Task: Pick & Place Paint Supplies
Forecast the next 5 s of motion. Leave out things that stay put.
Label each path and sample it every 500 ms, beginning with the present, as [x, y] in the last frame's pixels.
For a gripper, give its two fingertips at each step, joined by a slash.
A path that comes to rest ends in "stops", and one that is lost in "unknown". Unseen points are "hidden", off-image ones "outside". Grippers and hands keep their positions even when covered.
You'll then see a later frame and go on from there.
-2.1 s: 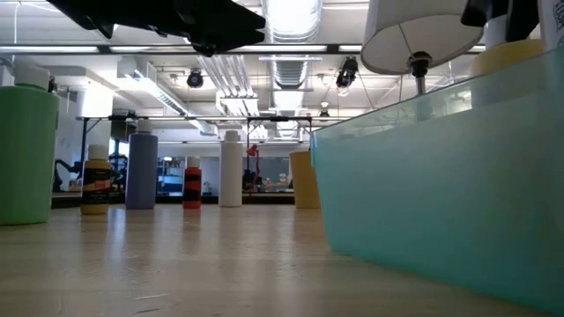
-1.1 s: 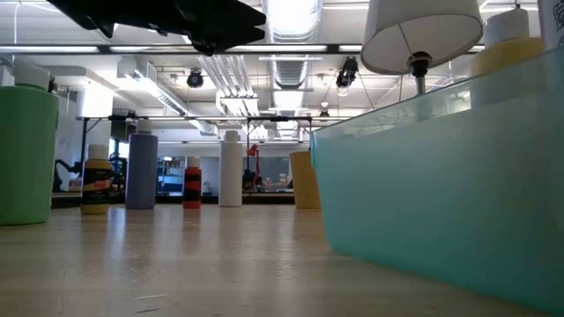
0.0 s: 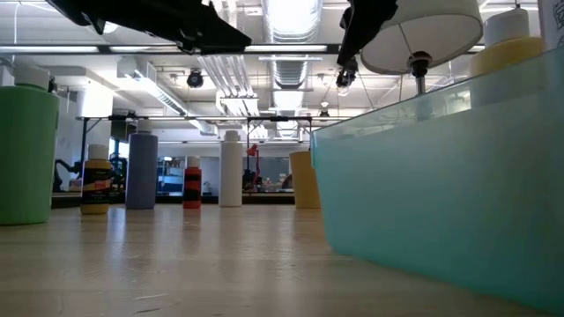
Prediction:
robot's left gripper: [244, 47]/[250, 41] [213, 17]/[216, 6] [203, 24]/[206, 18] [201, 37]/[204, 32] [197, 45]/[203, 37] [185, 48]/[192, 37] [151, 3]/outside outside outside outside outside
robot's right gripper: [345, 54]/[341, 62] [337, 52]/[334, 57] [320, 60]/[321, 63] [316, 66]/[317, 68] [312, 64]/[312, 65] [315, 68]/[314, 69] [316, 68]/[316, 70] [314, 67]/[315, 69] [312, 71]/[313, 73] [309, 71]/[311, 74] [310, 78]/[312, 81]

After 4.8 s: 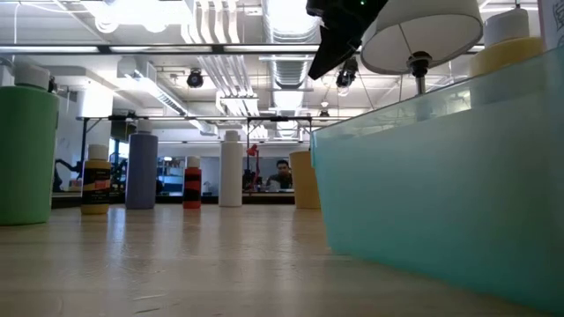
small red paint bottle with black label: hidden hidden hidden hidden hidden hidden hidden [25, 40] [130, 61] [236, 83] [257, 78]
robot's left gripper: outside outside outside outside outside outside outside [7, 1]/outside [170, 52]/[171, 40] [221, 71]/[224, 63] [240, 69]/[243, 61]
robot's right gripper: [310, 75]/[312, 78] [310, 78]/[312, 81] [310, 78]/[312, 81] [310, 82]/[312, 84] [307, 80]/[310, 82] [307, 80]/[309, 81] [308, 81]/[310, 82] [309, 73]/[307, 79] [330, 69]/[324, 78] [309, 62]/[305, 72] [291, 57]/[292, 69]

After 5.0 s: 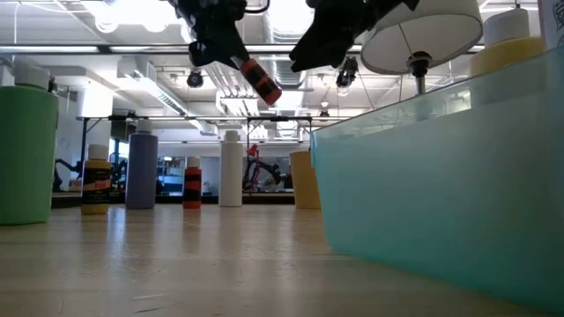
small red paint bottle with black label: [257, 78] [271, 76] [284, 62] [287, 52] [288, 47] [288, 46] [288, 46] [288, 46] [288, 46] [288, 46] [302, 40]
robot's left gripper: [240, 69]/[243, 61] [254, 66]/[257, 58] [265, 53]/[268, 43] [271, 40]/[273, 30] [270, 41]/[272, 31] [270, 41]/[272, 30] [270, 40]/[272, 30] [270, 41]/[272, 30] [270, 41]/[272, 30] [270, 42]/[272, 29] [254, 50]/[260, 32]

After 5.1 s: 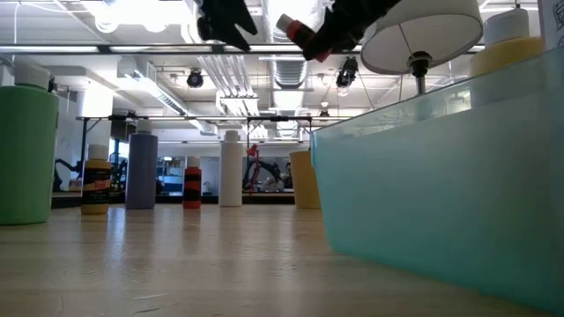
small red paint bottle with black label: [305, 38] [332, 12] [331, 12] [330, 12] [329, 12] [330, 10] [331, 12] [331, 12] [331, 13] [325, 14] [296, 26]
robot's left gripper: [248, 51]/[254, 35] [265, 69]/[273, 54] [285, 27]/[288, 6] [299, 16]/outside [299, 21]/outside [303, 11]/outside [333, 5]/outside [335, 4]/outside [335, 3]/outside [335, 4]/outside [305, 33]/[306, 22]
robot's right gripper: [303, 55]/[305, 58] [323, 24]/[322, 31] [320, 12]/[319, 20] [312, 14]/[311, 22] [311, 13]/[311, 21] [311, 10]/[311, 18] [311, 13]/[311, 21] [311, 13]/[311, 22] [311, 13]/[311, 22] [311, 13]/[311, 27] [318, 48]/[317, 66]

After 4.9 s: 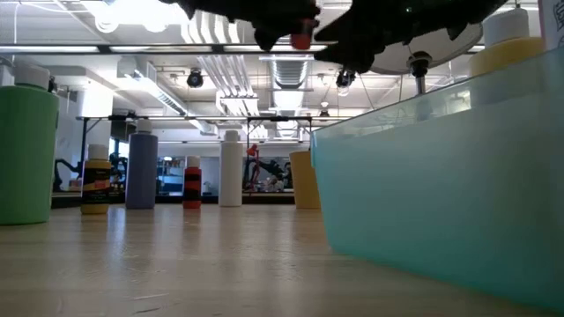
small red paint bottle with black label: [304, 19] [265, 54] [277, 63] [276, 65] [275, 65] [274, 66] [273, 67] [276, 68] [302, 63] [341, 21] [356, 27]
robot's left gripper: [317, 20]/[318, 9] [273, 65]/[275, 55] [288, 72]/[291, 63] [284, 75]/[286, 66] [284, 76]/[285, 67] [282, 77]/[283, 68] [281, 78]/[282, 69] [281, 77]/[282, 69] [267, 73]/[269, 59] [264, 45]/[267, 27] [249, 72]/[253, 51]
robot's right gripper: [314, 36]/[313, 55] [327, 41]/[324, 59] [315, 28]/[314, 48] [298, 27]/[294, 48] [290, 29]/[287, 48] [284, 46]/[283, 57] [284, 44]/[283, 51] [284, 45]/[283, 51] [308, 43]/[306, 49] outside/[344, 7] outside/[359, 11]

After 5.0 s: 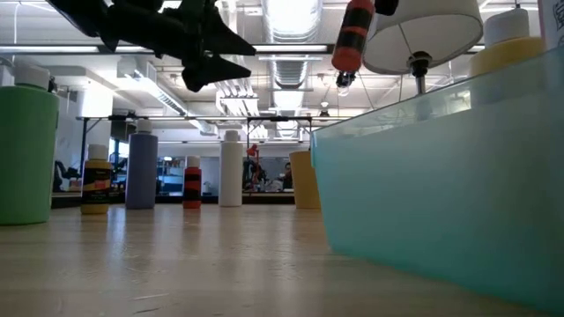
small red paint bottle with black label: [356, 27] [378, 41] [399, 55] [421, 66] [443, 77] [445, 106] [447, 134] [451, 147] [456, 161] [458, 169] [459, 169]
large yellow paint bottle with white cap: [512, 130] [512, 130] [512, 130] [512, 130] [512, 130] [512, 130] [512, 130] [520, 130] [528, 130] [532, 130] [532, 130]
robot's right gripper: outside/[359, 11] outside/[380, 4] [397, 5]/[396, 23] outside/[425, 4] [440, 23]/[435, 39] [448, 67]/[441, 79] [441, 77]/[434, 88] [453, 101]/[445, 110] [460, 115]/[450, 123] [460, 101]/[443, 119] [445, 40]/[427, 72]

